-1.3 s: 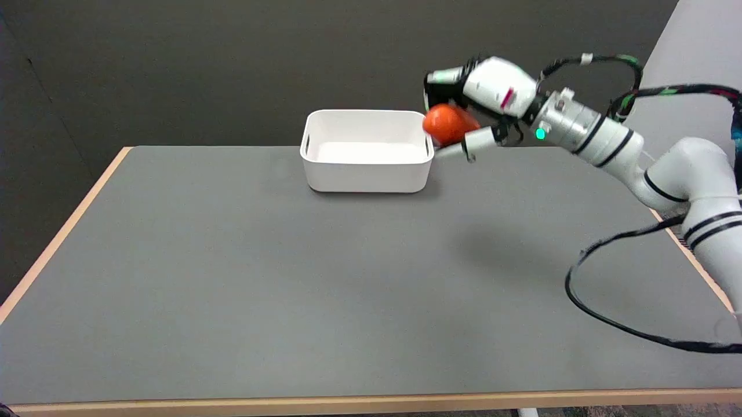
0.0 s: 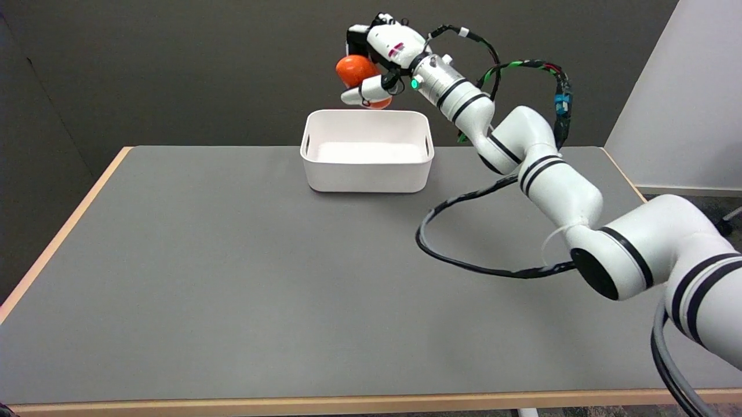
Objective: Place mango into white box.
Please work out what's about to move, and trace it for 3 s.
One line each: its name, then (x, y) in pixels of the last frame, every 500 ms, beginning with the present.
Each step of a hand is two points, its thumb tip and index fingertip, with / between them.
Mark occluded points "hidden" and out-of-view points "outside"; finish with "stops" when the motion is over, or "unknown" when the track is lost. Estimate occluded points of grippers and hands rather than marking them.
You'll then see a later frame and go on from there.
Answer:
orange mango: (364, 81) (379, 65) (382, 66) (359, 104) (339, 141) stops
white five-fingered robot hand: (343, 97)/(349, 56) (354, 71)/(371, 34) (357, 68)/(379, 33) (351, 70)/(377, 25) (365, 65)/(384, 26) (434, 76)/(436, 62) (493, 104)/(500, 91)

